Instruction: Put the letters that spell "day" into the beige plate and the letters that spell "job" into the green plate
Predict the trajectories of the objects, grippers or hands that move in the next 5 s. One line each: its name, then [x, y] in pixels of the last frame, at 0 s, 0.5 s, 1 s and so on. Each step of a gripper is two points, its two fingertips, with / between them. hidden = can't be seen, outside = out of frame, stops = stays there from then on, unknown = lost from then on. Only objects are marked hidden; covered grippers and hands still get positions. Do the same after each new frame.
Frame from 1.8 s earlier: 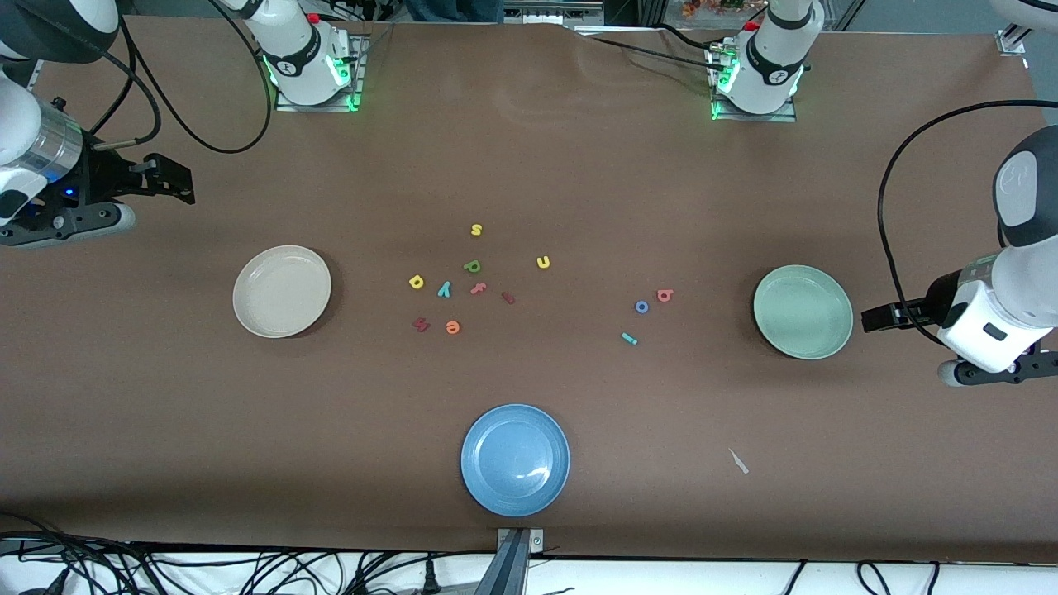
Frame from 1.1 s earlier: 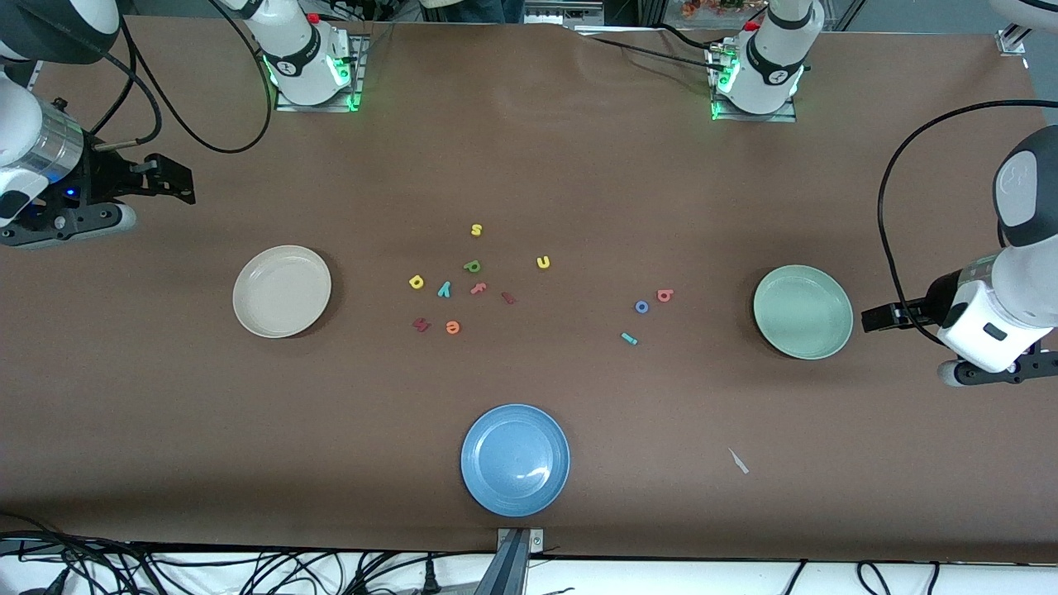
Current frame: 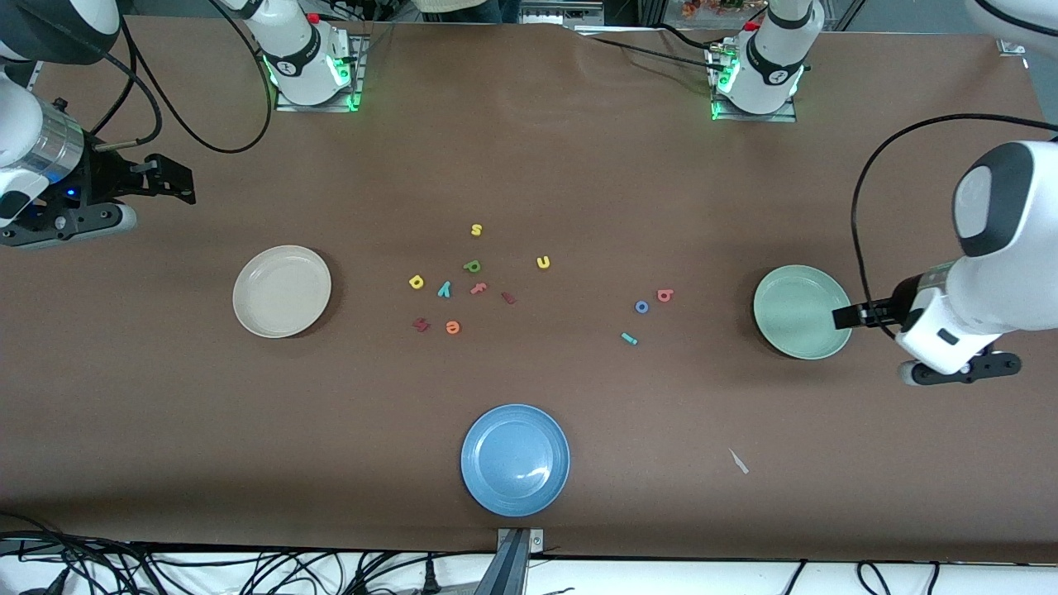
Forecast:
robot's left gripper: [836, 321]/[894, 313] [761, 322]/[809, 311] [706, 311]/[750, 299] [663, 303]/[702, 294] [651, 287]/[682, 281] [651, 289]/[680, 282] [651, 291]/[678, 285] [648, 294]/[674, 288] [650, 295]/[674, 289] [653, 297]/[674, 292] [655, 302]/[674, 297]
robot's right gripper: [128, 212]/[191, 199] [134, 213]/[196, 200] [160, 228]/[218, 215] [247, 262]/[302, 253] [313, 278]/[364, 275] [355, 281]/[401, 282] [371, 285]/[414, 288] [392, 283]/[433, 286] [393, 286]/[433, 289] [401, 288]/[427, 290] [408, 289]/[423, 290]

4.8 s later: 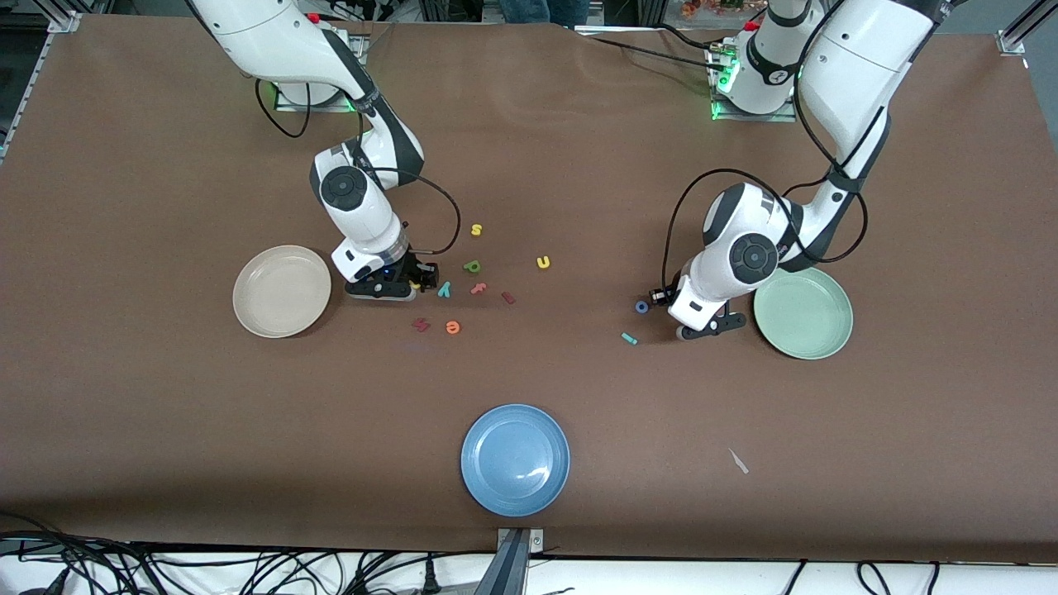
yellow letter a: [417, 284] [399, 283] [350, 289] hidden hidden hidden [311, 297] stops
red letter b: hidden hidden hidden hidden hidden [747, 294] [773, 291] hidden hidden hidden hidden
robot's left gripper: [656, 301]/[674, 297] [657, 301]/[673, 297] [660, 300]/[672, 298] [660, 300]/[670, 297] [662, 297]/[672, 294] [702, 303]/[713, 300] [789, 296]/[800, 294] [783, 290]/[805, 287] [739, 303]/[780, 293] [660, 317]/[697, 304] [636, 319]/[668, 306]
robot's right gripper: [408, 289]/[423, 290] [393, 287]/[408, 288] [342, 290]/[357, 289] [300, 299]/[315, 297] [276, 301]/[313, 295] [297, 294]/[342, 290] [364, 275]/[406, 278] [406, 275]/[447, 282] [413, 284]/[452, 291] [423, 284]/[458, 290] [430, 287]/[452, 291]

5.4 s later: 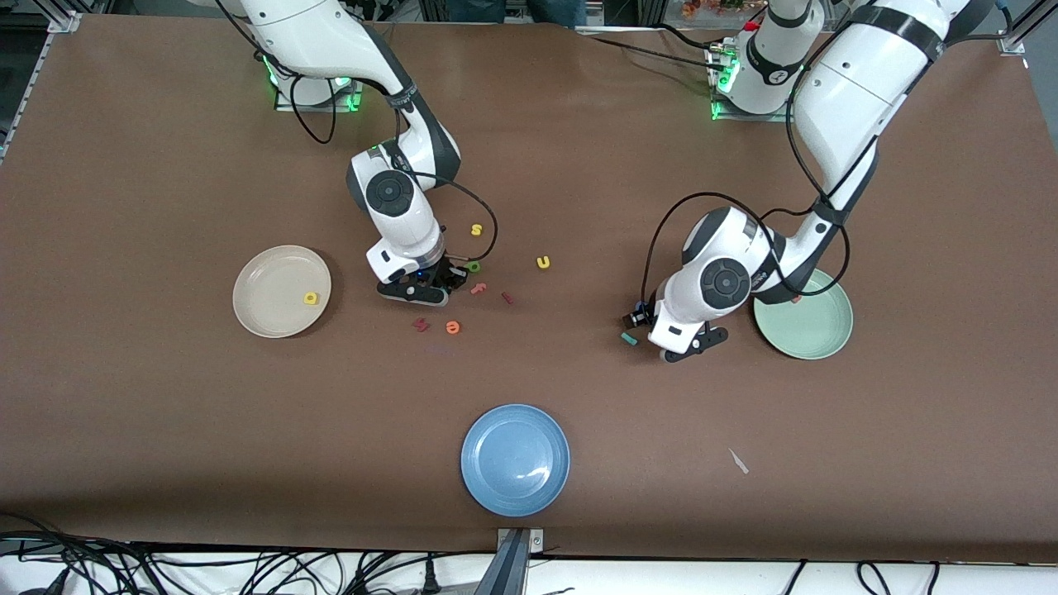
robot's left gripper: [630, 321]/[661, 308] [624, 314]/[649, 304] [628, 314]/[650, 305] [628, 311]/[645, 305] [631, 310]/[641, 306] [675, 314]/[686, 310] [770, 304]/[783, 301] [787, 305]/[798, 303] [767, 317]/[793, 310] [712, 338]/[749, 314] [666, 358]/[689, 322]
robot's right gripper: [439, 289]/[448, 290] [409, 291]/[419, 292] [317, 299]/[327, 298] [267, 293]/[287, 290] [283, 290]/[327, 284] [375, 273]/[417, 275] [431, 264]/[472, 268] [443, 266]/[484, 269] [448, 266]/[487, 269] [452, 268]/[485, 271] [461, 272]/[479, 273]

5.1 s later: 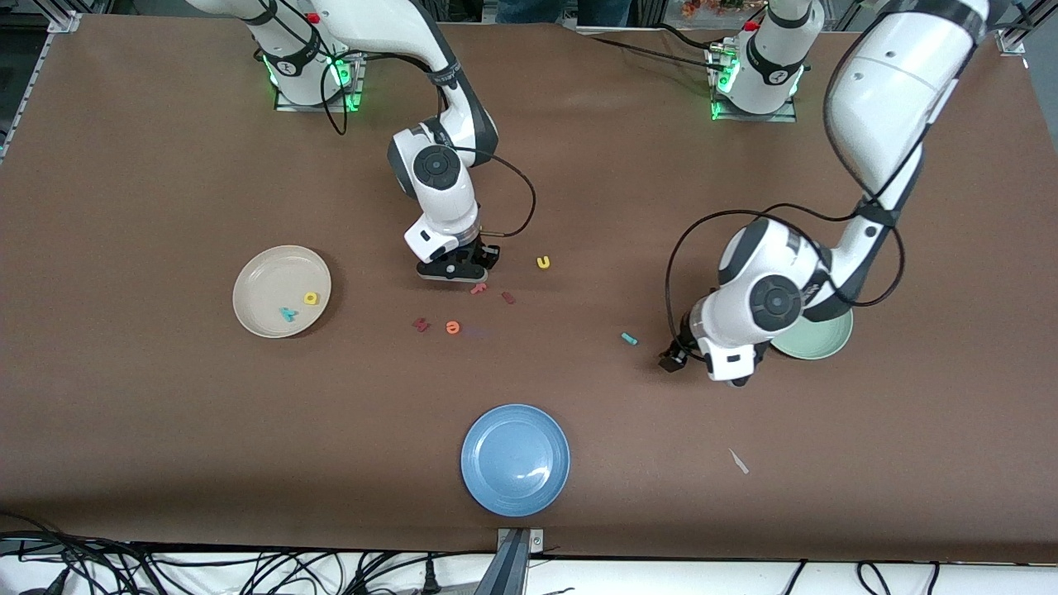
teal letter j: [628, 339] [628, 339] hidden hidden hidden hidden hidden hidden hidden [813, 297] [813, 297]
robot's left gripper: [662, 358]/[685, 321] [634, 369]/[655, 336] [624, 361]/[644, 330] [621, 347]/[632, 331] [626, 335]/[628, 333] [693, 328]/[696, 325] [784, 305]/[787, 303] [825, 290]/[828, 289] [822, 303]/[843, 295] [855, 331]/[897, 315] [867, 327]/[921, 309]
robot's right gripper: [462, 271]/[479, 273] [454, 274]/[471, 275] [386, 287]/[404, 286] [295, 302]/[314, 297] [263, 294]/[285, 287] [253, 296]/[298, 282] [259, 297]/[306, 285] [264, 293]/[315, 284] [217, 296]/[271, 285] [166, 264]/[226, 254] [114, 198]/[180, 189]

